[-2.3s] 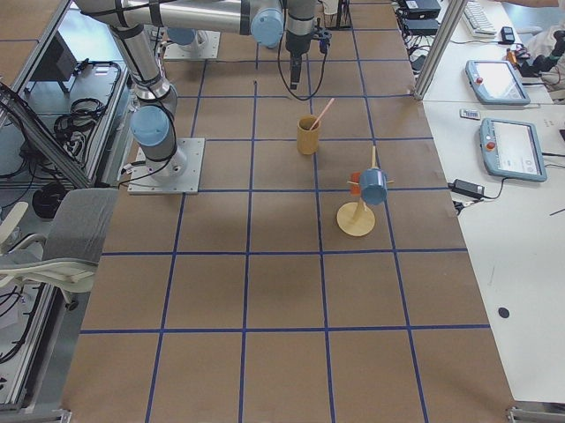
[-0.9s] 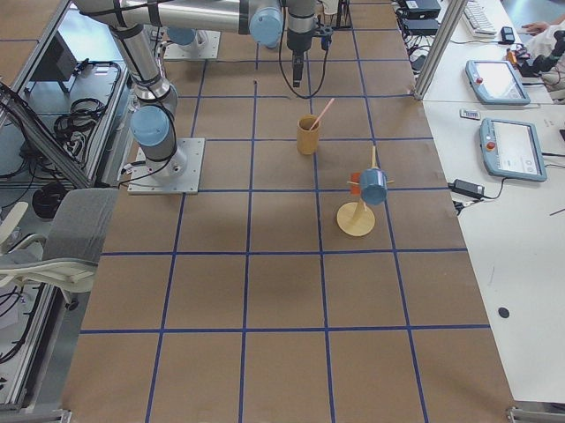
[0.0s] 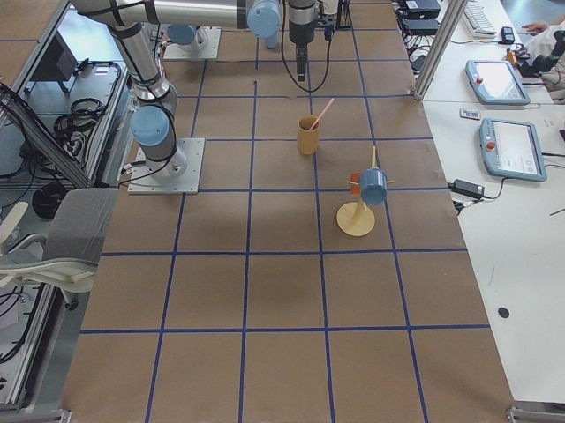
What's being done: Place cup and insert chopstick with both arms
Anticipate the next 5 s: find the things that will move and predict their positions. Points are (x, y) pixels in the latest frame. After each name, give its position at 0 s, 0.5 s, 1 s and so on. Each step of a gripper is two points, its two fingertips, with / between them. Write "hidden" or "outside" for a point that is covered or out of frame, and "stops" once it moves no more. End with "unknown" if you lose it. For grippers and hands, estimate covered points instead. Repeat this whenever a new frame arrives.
right gripper: (301, 81)/(302, 77) (300, 77)/(301, 73) (300, 74)/(301, 69) (298, 71)/(299, 67) (295, 70)/(296, 66) (293, 69)/(293, 65) (300, 76)/(301, 71) (316, 88)/(317, 82) (326, 99)/(325, 93) (334, 109)/(333, 103) (335, 112)/(333, 105)

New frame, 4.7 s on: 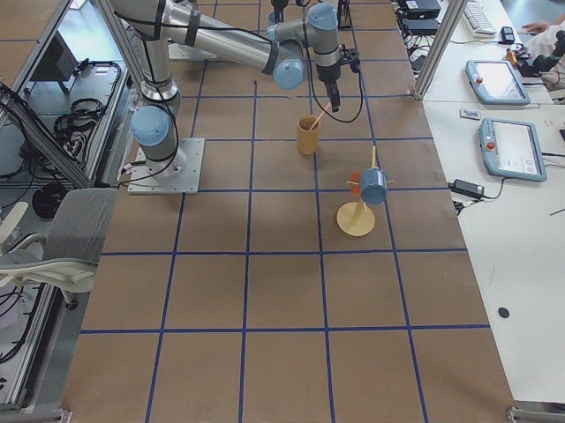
pink chopstick: (319, 119) (319, 119) (318, 120) (317, 120) (316, 119) (315, 116) (315, 114) (313, 96) (311, 72) (307, 50) (286, 41)
light blue cup: (275, 25) hidden hidden (264, 83) stops
right gripper: (336, 112)/(335, 105) (333, 112)/(333, 106) (332, 110)/(331, 105) (331, 108)/(330, 105) (330, 105)/(329, 102) (331, 101)/(330, 98) (331, 96)/(330, 94) (329, 76)/(328, 73) (326, 48)/(325, 46) (321, 24)/(320, 21) (298, 20)/(298, 18)
left gripper: (275, 18)/(281, 18) (276, 31)/(282, 31) (271, 49)/(277, 49) (267, 67)/(272, 67) outside outside outside outside outside outside outside

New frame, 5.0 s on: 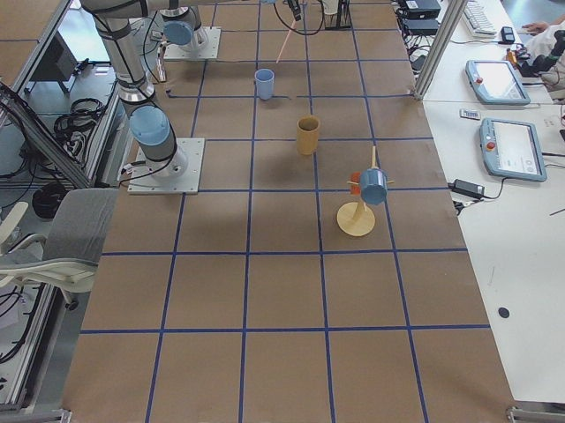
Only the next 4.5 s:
pink chopstick: (286, 41) (280, 49) (277, 58) (274, 67) stops
right gripper: (298, 20)/(298, 18) (291, 27)/(290, 24) (288, 34)/(287, 31) (284, 41)/(283, 38) (282, 46)/(282, 41) (285, 56)/(286, 51) (290, 69)/(290, 63) stops

